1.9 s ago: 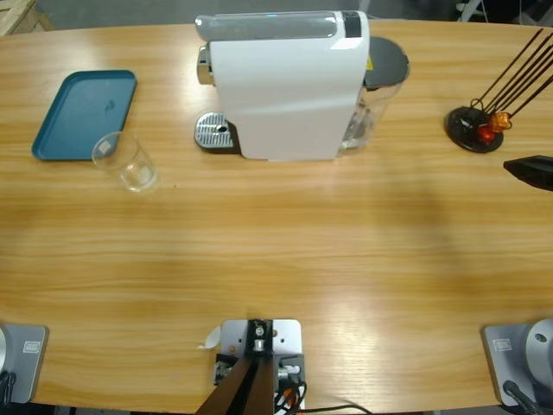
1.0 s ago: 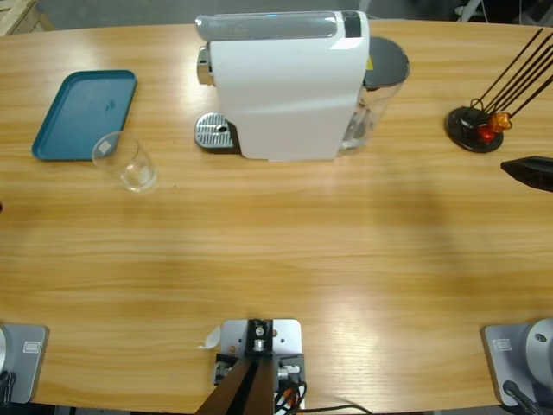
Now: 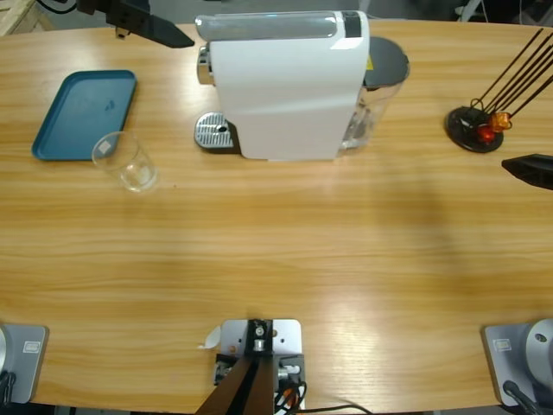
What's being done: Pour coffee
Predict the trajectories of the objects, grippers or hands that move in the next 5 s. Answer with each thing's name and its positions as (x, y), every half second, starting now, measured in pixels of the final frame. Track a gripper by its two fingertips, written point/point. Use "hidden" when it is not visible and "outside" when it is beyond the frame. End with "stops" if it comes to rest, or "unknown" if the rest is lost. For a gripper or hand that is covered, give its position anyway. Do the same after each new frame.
silver coffee machine lid: (266, 27) (266, 27) (266, 27) (266, 27) (266, 27) (266, 27) (267, 25) (268, 22) (269, 20) (301, 15) (327, 10)
left gripper: (194, 43)/(173, 0) (196, 35)/(184, 6) (198, 26)/(196, 12) (174, 14)/(171, 3) (177, 28)/(178, 0) (196, 38)/(213, 11) (201, 33)/(217, 12) (201, 24)/(212, 9) (201, 16)/(207, 6) outside outside

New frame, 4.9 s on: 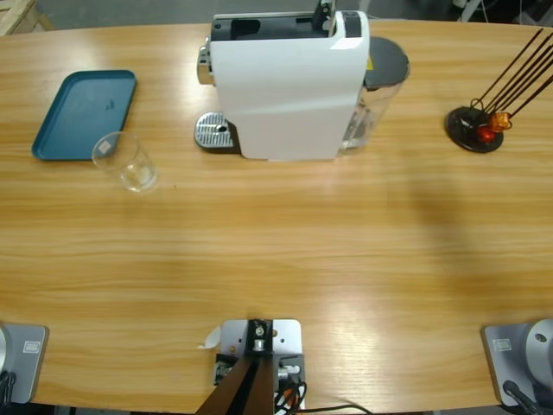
left gripper: outside (149, 156)/(114, 93) (149, 155)/(115, 93) (151, 153)/(115, 92) (151, 151)/(116, 91) (151, 151)/(116, 91) (151, 151)/(116, 91) (152, 151)/(116, 92) (152, 152)/(116, 93) (149, 162)/(115, 103) (145, 176)/(111, 118)
right gripper: outside (478, 114)/(473, 128) (480, 116)/(475, 128) (486, 118)/(483, 126) (484, 118)/(482, 125) (483, 118)/(482, 125) (486, 114)/(486, 121) (504, 92)/(504, 98) outside outside outside

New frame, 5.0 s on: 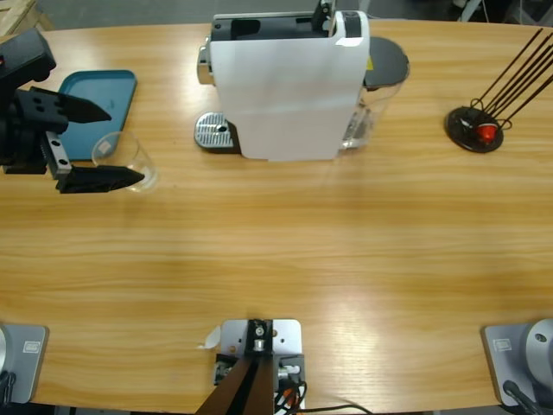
orange coffee capsule: hidden hidden (219, 10) (228, 15) (232, 19) hidden hidden hidden hidden hidden hidden
left gripper: (145, 176)/(111, 118) (141, 181)/(108, 124) (138, 185)/(105, 128) (138, 185)/(105, 128) (138, 185)/(105, 128) (138, 185)/(105, 128) (135, 182)/(101, 124) (129, 174)/(92, 117) stops
right gripper: outside outside (217, 17)/(220, 6) (226, 23)/(229, 12) (231, 28)/(234, 16) (223, 30)/(228, 20) (243, 60)/(250, 57) (287, 105)/(295, 107) outside outside outside

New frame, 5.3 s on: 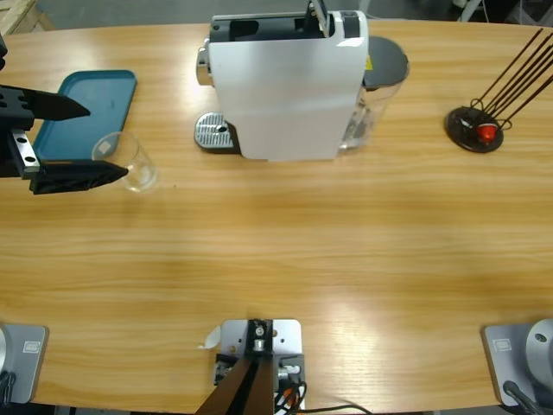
silver coffee machine lid: (319, 10) (301, 12) (284, 13) (266, 14) (266, 20) (265, 25) stops
left gripper: (129, 171)/(91, 113) (127, 172)/(90, 114) (125, 173)/(88, 114) (124, 174)/(87, 115) (124, 174)/(87, 115) (124, 174)/(87, 115) (124, 175)/(88, 116) (118, 175)/(79, 121) (104, 176)/(61, 129) (130, 183)/(88, 145) (143, 172)/(102, 141)
right gripper: outside outside outside (219, 7)/(223, 3) (219, 17)/(223, 12) (219, 26)/(223, 21) (219, 30)/(223, 24) (267, 25)/(270, 24) (344, 19)/(346, 28) (400, 90)/(405, 95) (397, 106)/(401, 111)

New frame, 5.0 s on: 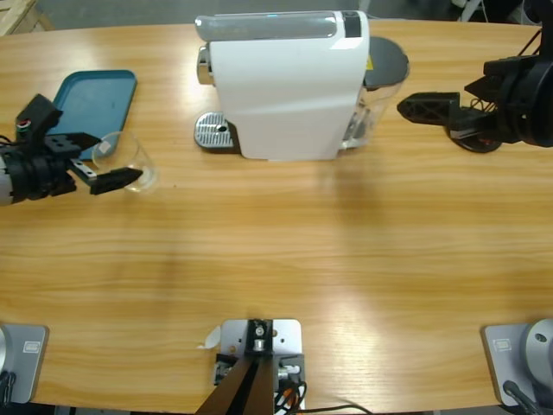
clear cup: (124, 162) (116, 161) (114, 159) (113, 159) (116, 161) (120, 162) (134, 152) (155, 133) (176, 115) (197, 113) (202, 114)
left gripper: (143, 172)/(102, 141) (149, 168)/(108, 138) (119, 149)/(72, 114) (127, 161)/(83, 131) (135, 163)/(96, 135) (143, 164)/(108, 138) (157, 156)/(128, 128) (175, 142)/(152, 108) (193, 127)/(177, 89) (214, 124)/(198, 83) (220, 124)/(205, 81)
right gripper: (397, 106)/(401, 111) (386, 108)/(390, 112) (384, 111)/(389, 116) (384, 121)/(388, 125) (380, 121)/(385, 125) (377, 120)/(381, 125) (380, 120)/(384, 124) (386, 120)/(391, 124) (393, 119)/(397, 124) stops

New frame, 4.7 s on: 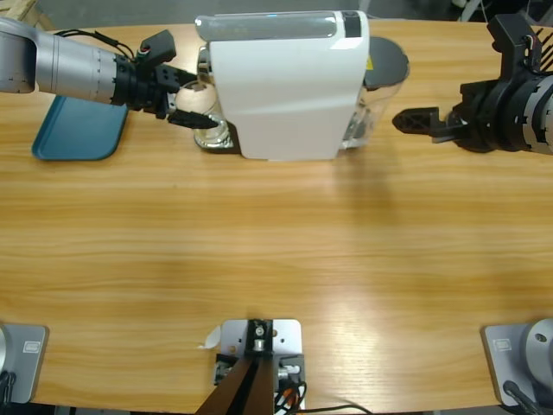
left gripper: (219, 124)/(203, 82) (221, 124)/(206, 80) (220, 121)/(207, 75) (183, 115)/(162, 68) (154, 124)/(126, 90) (145, 138)/(114, 113) (145, 145)/(115, 120) (147, 147)/(117, 122) (149, 149)/(119, 124) stops
right gripper: (391, 120)/(396, 124) (390, 121)/(395, 125) (390, 120)/(394, 124) outside outside (347, 8)/(352, 6) (345, 8)/(350, 6) (347, 11)/(351, 9) stops

